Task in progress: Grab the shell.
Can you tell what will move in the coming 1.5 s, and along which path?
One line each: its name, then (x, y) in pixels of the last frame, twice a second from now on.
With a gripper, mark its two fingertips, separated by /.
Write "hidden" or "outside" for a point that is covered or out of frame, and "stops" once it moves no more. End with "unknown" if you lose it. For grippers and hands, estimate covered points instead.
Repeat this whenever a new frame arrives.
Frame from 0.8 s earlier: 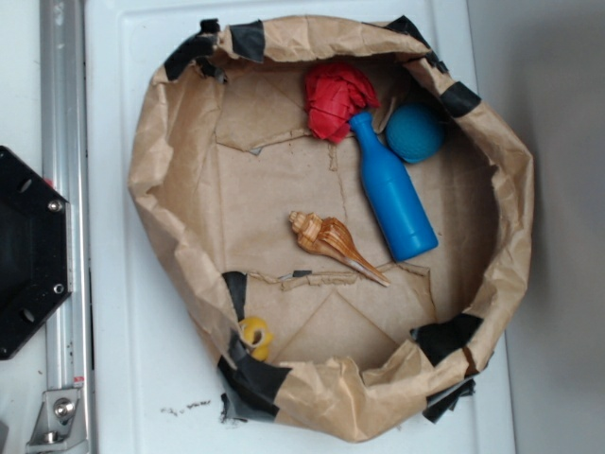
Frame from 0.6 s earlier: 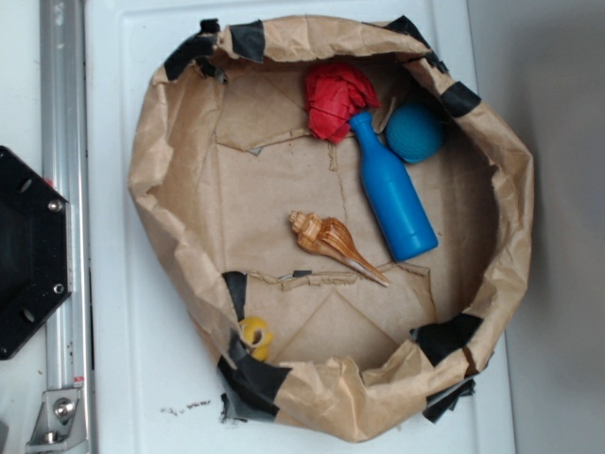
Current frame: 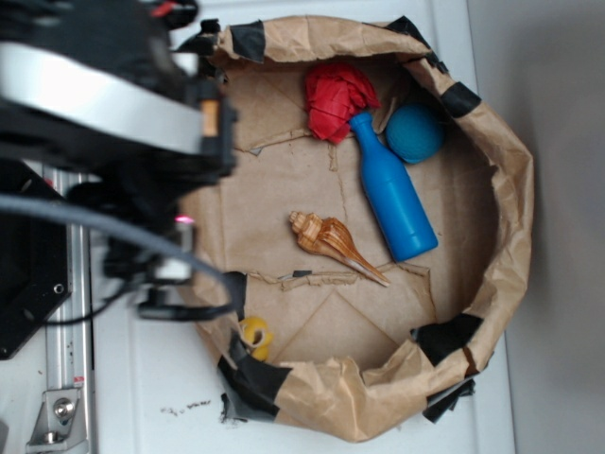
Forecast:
black robot gripper: (161, 147)/(151, 218) (279, 162)/(264, 229) (325, 203)/(310, 247) (344, 240)/(330, 275)

